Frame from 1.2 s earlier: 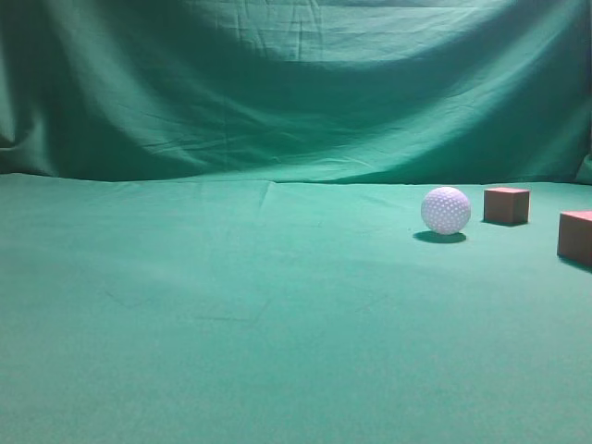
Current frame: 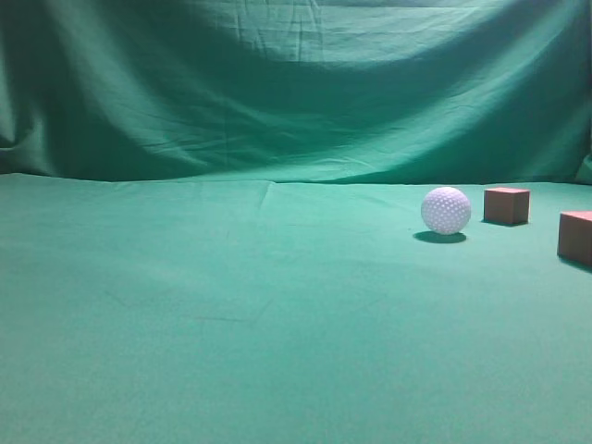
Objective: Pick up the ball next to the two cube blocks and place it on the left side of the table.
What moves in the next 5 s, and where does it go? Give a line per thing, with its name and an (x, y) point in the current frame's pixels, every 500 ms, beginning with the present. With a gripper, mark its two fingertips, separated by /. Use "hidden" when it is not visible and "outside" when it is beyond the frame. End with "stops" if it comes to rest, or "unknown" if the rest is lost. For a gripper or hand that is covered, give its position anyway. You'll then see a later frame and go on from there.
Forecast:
white dimpled golf ball: (446, 211) (446, 211) (446, 211) (446, 211) (446, 211) (446, 211) (446, 211) (341, 136) (131, 105) (21, 174) (16, 201)
black robot gripper: outside outside outside outside outside outside (419, 224)/(472, 218) (318, 150)/(358, 154) (105, 117)/(150, 124) (1, 177)/(50, 184) (3, 152)/(52, 161)

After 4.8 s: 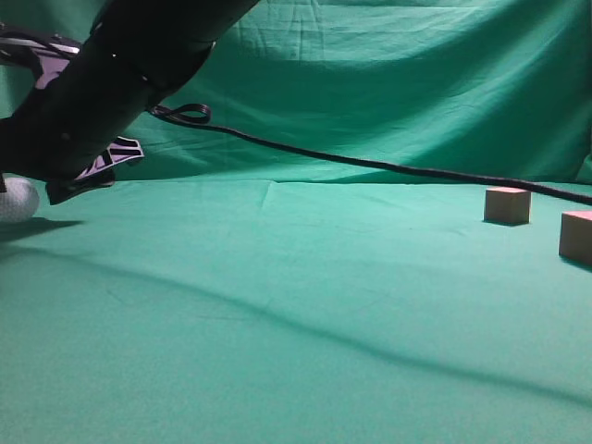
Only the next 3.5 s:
black robot gripper: (2, 192)/(53, 203) (4, 105)/(51, 112) outside outside outside outside outside outside

